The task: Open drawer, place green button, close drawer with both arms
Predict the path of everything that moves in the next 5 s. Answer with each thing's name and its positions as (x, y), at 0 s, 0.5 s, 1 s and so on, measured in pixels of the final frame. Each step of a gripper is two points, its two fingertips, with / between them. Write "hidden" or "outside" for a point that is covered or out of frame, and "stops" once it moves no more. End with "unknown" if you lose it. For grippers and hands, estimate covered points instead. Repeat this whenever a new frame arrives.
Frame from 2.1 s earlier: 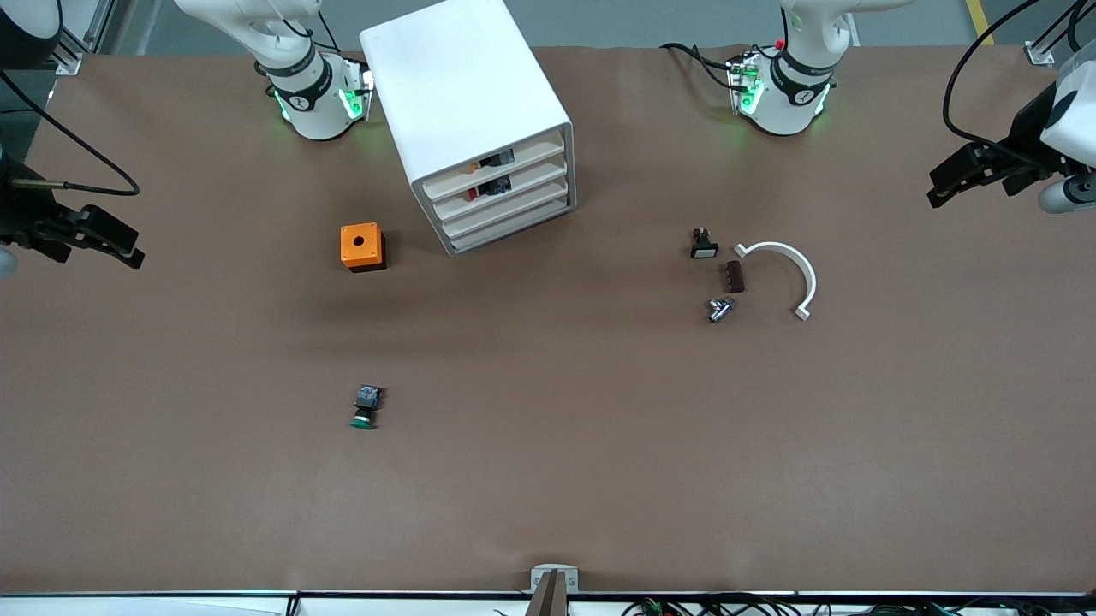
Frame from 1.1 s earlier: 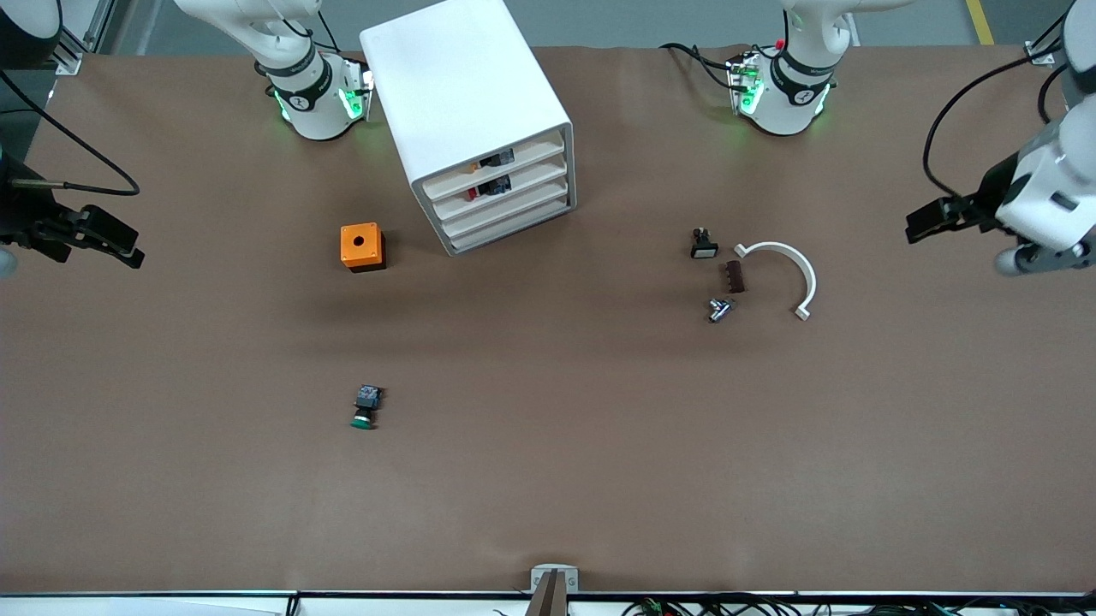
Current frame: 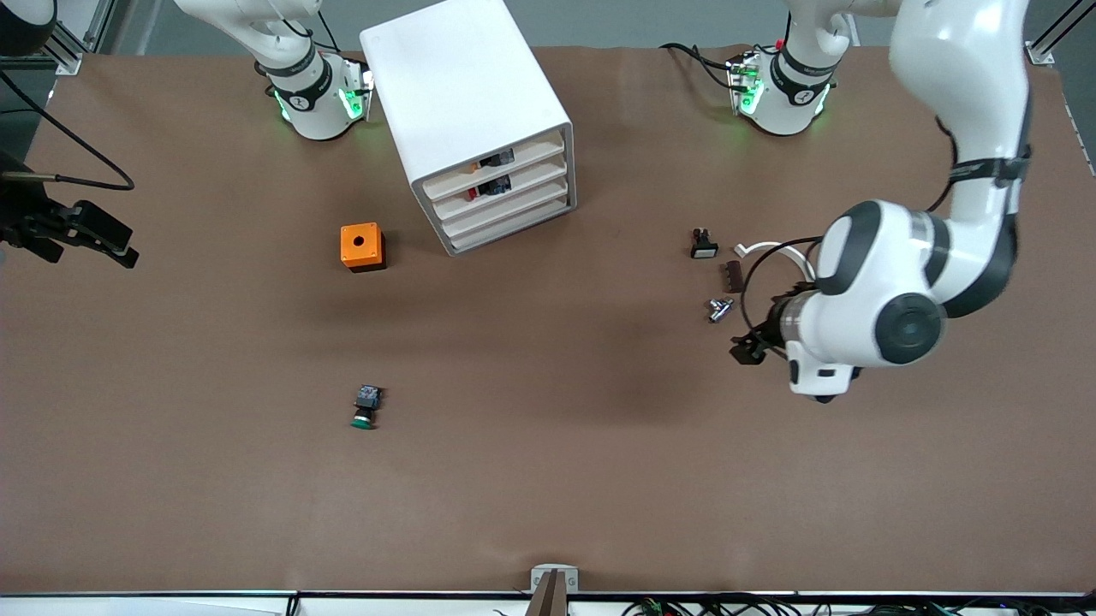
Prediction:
white drawer: (491, 180) (491, 180) (491, 180) (491, 180) (491, 180) (491, 180) (491, 180) (491, 180) (491, 180) (504, 208) (520, 240)
robot's left gripper: (737, 340)/(772, 302) (687, 336)/(702, 290) (644, 318)/(640, 274) (613, 304)/(606, 264) (587, 285)/(573, 256) (553, 254)/(540, 231) (531, 227)/(522, 207) (521, 210)/(513, 191) (518, 203)/(516, 199) (541, 246)/(539, 241) (552, 281)/(550, 275)
robot's right gripper: (63, 257)/(132, 262) (79, 261)/(148, 264) (106, 265)/(175, 265) (139, 287)/(204, 287) (177, 312)/(235, 312) (231, 336)/(282, 343) (286, 357)/(332, 370) (336, 378)/(376, 393) (352, 389)/(389, 403) (366, 391)/(383, 397) (365, 388)/(382, 395)

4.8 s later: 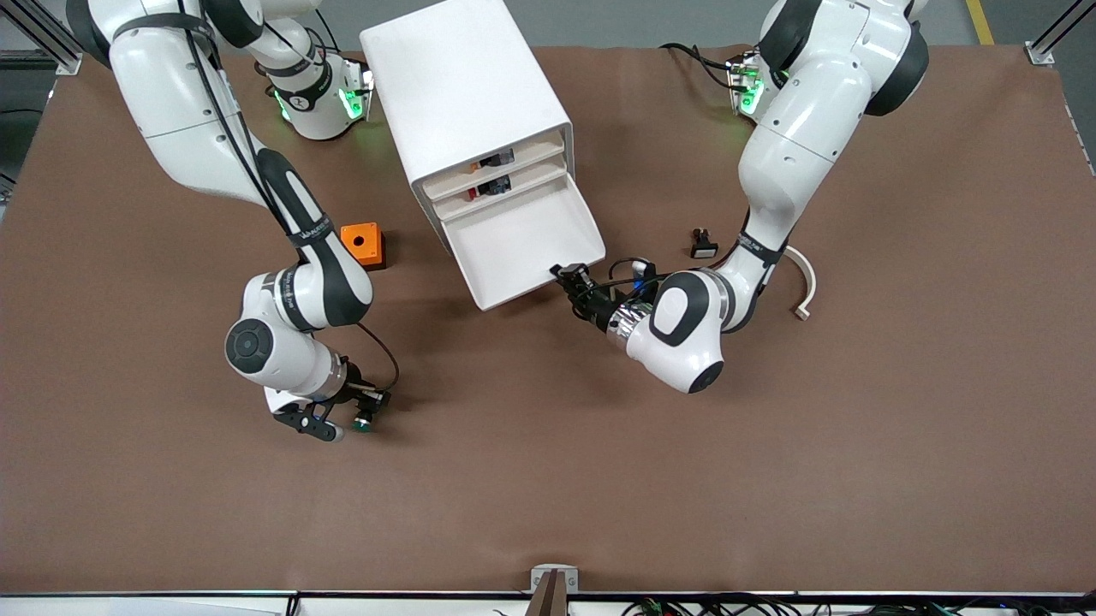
green push button: (367, 407) (367, 399) (406, 365) (462, 314) (506, 280) (522, 275) stops
robot's left gripper: (553, 272)/(551, 268) (564, 300)/(557, 280) (611, 332)/(598, 296) (690, 363)/(671, 321) (741, 375)/(727, 320) (772, 366)/(777, 308) (771, 348)/(797, 297) (755, 338)/(794, 298) (678, 358)/(718, 326) (610, 369)/(649, 344) (566, 340)/(605, 321)
robot's right gripper: (366, 392)/(383, 398) (369, 376)/(386, 384) (412, 341)/(428, 354) (473, 291)/(487, 307) (520, 259)/(531, 276) (531, 259)/(540, 276) (527, 255)/(546, 290) (488, 294)/(507, 335) (376, 325)/(403, 365) (269, 323)/(310, 352) (162, 299)/(212, 315)

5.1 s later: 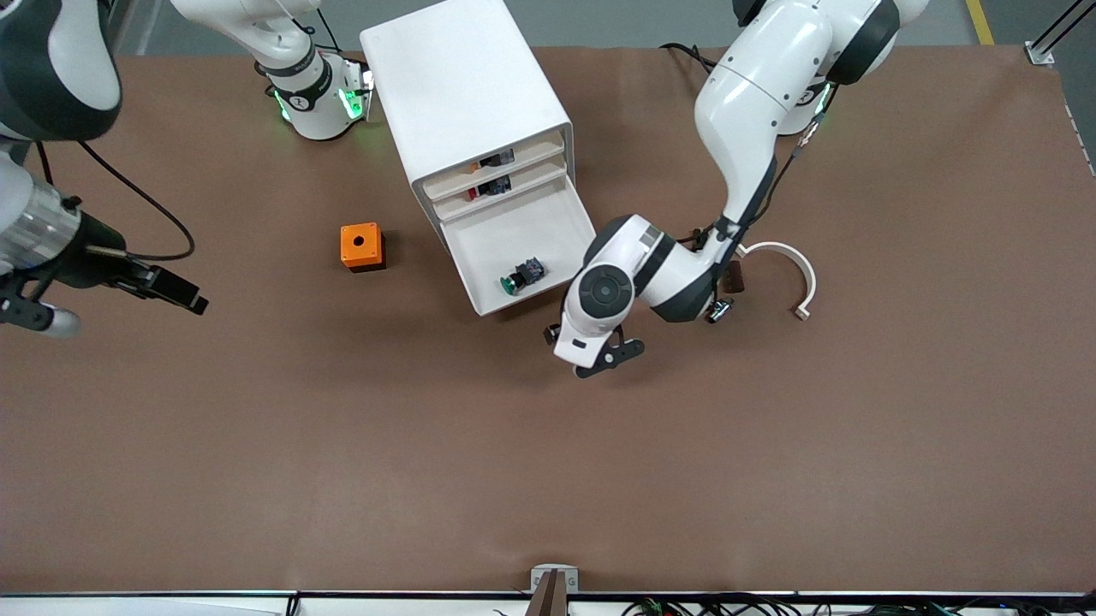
green push button: (522, 275) (521, 274) (507, 238) (492, 207) stops
white drawer: (521, 243) (519, 241) (504, 208) (492, 180) stops
robot's left gripper: (560, 334)/(599, 316) (530, 302)/(570, 285) (509, 271)/(545, 249) (497, 237)/(533, 217) (505, 249)/(540, 227) (587, 340)/(623, 311) (709, 358)/(750, 325) (870, 338)/(916, 304) (981, 296)/(1036, 268) (1020, 260)/(1084, 237) (1018, 227)/(1088, 206)
robot's right gripper: (149, 292)/(201, 307) (123, 273)/(179, 285) (119, 262)/(177, 273) (109, 263)/(168, 274) (103, 262)/(163, 275) (106, 268)/(169, 276) (102, 267)/(165, 274) (87, 261)/(152, 268) (74, 265)/(142, 267) stops

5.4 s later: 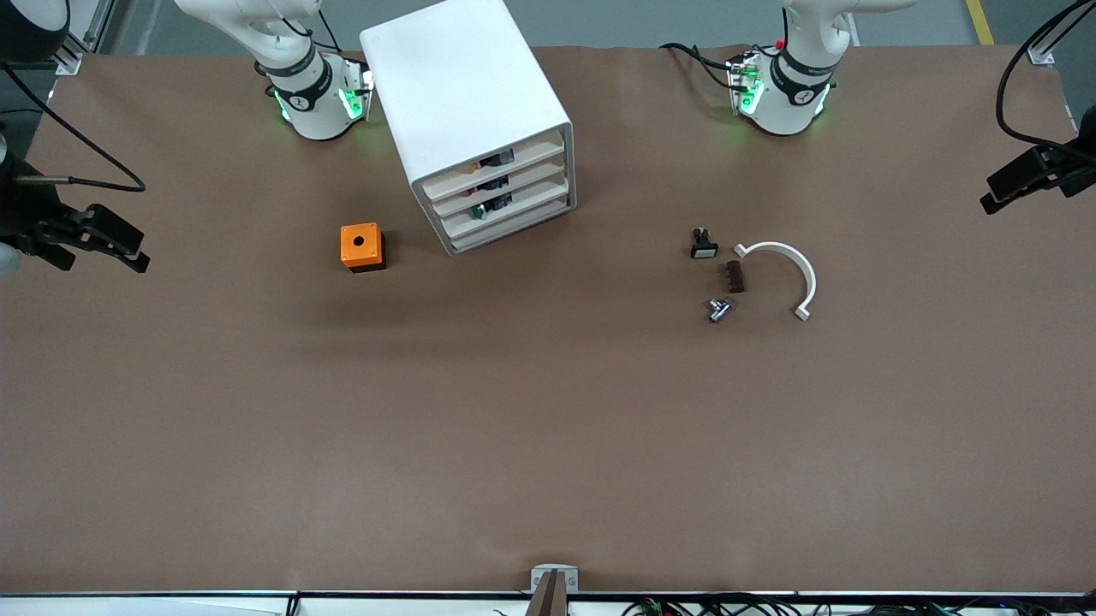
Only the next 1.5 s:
robot's left gripper: (986, 209)/(1057, 192) (973, 200)/(1042, 185) (941, 198)/(1011, 186) (939, 199)/(1010, 187)

